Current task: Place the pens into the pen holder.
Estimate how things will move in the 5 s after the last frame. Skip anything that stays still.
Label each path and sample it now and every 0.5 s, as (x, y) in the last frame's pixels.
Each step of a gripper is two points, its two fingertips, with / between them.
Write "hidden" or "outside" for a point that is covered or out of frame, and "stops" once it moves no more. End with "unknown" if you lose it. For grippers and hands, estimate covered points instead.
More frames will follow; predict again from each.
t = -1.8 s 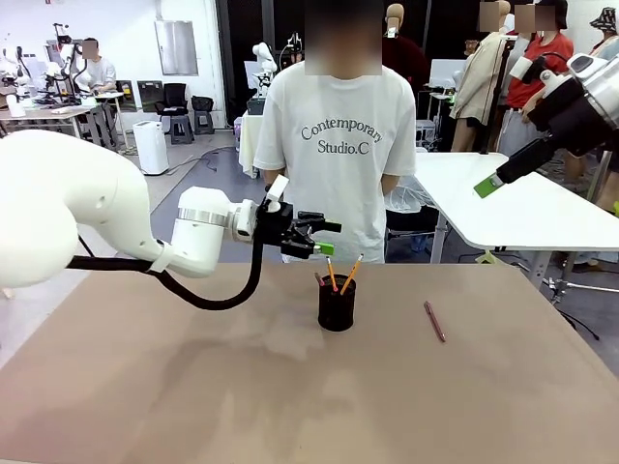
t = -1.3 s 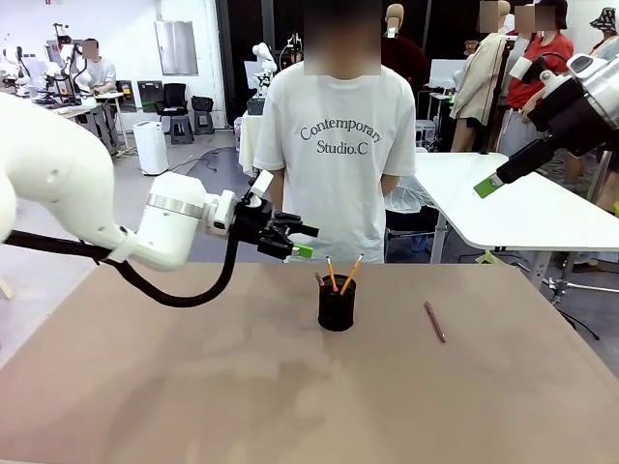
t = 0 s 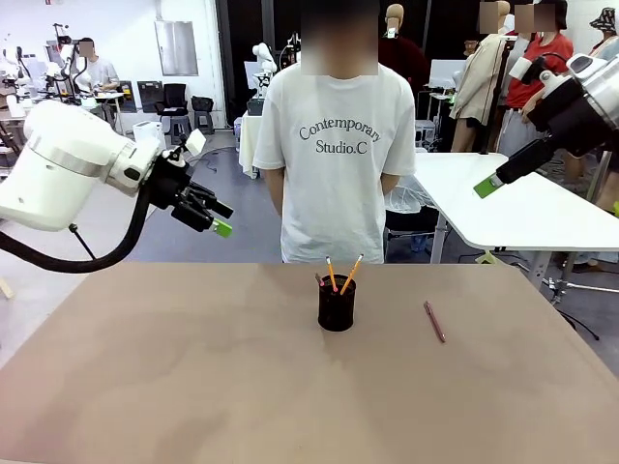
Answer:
robot's left gripper: (229, 231)/(230, 212) (208, 211)/(207, 194) (197, 198)/(194, 180) stops
robot's right gripper: (491, 185)/(477, 193) (491, 185)/(477, 193) (491, 185)/(477, 193) (491, 185)/(477, 193) (491, 185)/(477, 193) (491, 185)/(477, 193) (491, 185)/(477, 193) (491, 198)/(473, 203) (507, 217)/(481, 230) (519, 256)/(482, 268) (516, 282)/(472, 292)

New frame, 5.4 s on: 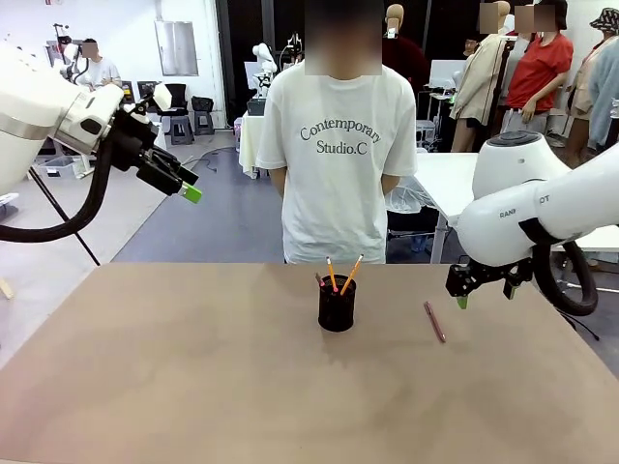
robot's right gripper: (507, 298)/(463, 305) (506, 296)/(462, 303) (506, 298)/(462, 305) (507, 297)/(462, 305) (471, 303)/(429, 308) (448, 299)/(409, 301) (443, 298)/(406, 298) (451, 301)/(413, 301) (450, 305)/(412, 305) (451, 312)/(413, 311) (440, 310)/(418, 310)

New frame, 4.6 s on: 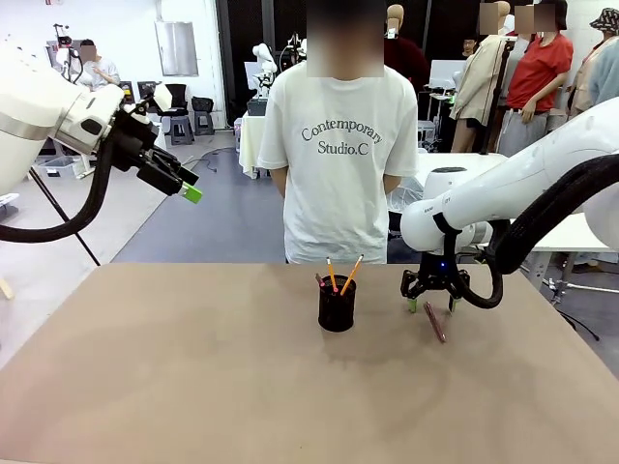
dark pink pen: (435, 322) (433, 321) (431, 319) (431, 307) (431, 295) (432, 289) (422, 277) (404, 244) (409, 226) (409, 220) (389, 221)
robot's right gripper: (450, 311)/(414, 310) (437, 311)/(419, 310) (430, 310)/(425, 310) (430, 308)/(426, 308) (421, 279)/(418, 278) (421, 277)/(419, 276) (412, 269)/(409, 268) (393, 220)/(392, 219) (405, 200)/(405, 200) (405, 202)/(405, 201) (382, 190)/(382, 190)

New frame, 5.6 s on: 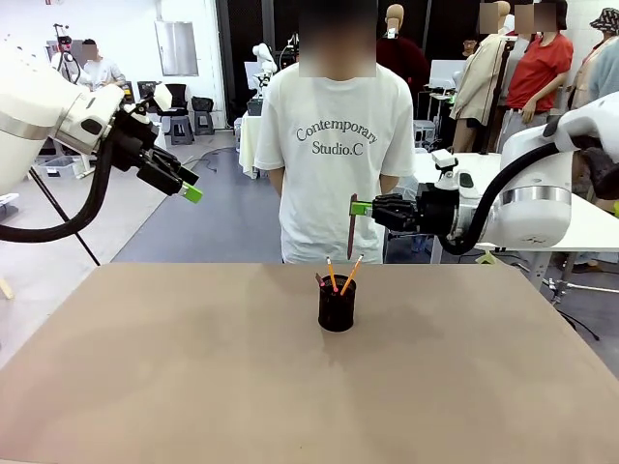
dark pink pen: (352, 227) (348, 234) (344, 240) (342, 252) (341, 269) (332, 289) (330, 294) stops
robot's right gripper: (350, 207)/(350, 208) (350, 209)/(350, 211) (345, 215)/(344, 217) (338, 232)/(338, 234) (336, 241)/(336, 243) (338, 240)/(335, 250) (343, 235)/(338, 253) (344, 235)/(339, 253) (348, 235)/(347, 255) (376, 221)/(381, 244) (411, 209)/(416, 227)

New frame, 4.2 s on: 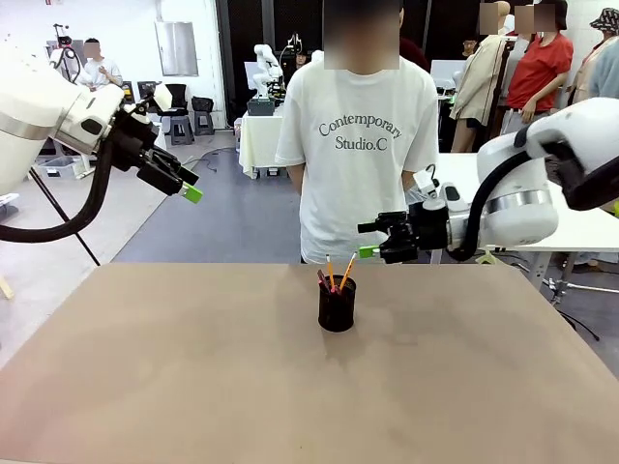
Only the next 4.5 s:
robot's right gripper: (360, 228)/(362, 250) (389, 222)/(394, 243) (425, 206)/(432, 222) (454, 181)/(460, 195) (461, 172)/(468, 187) stops

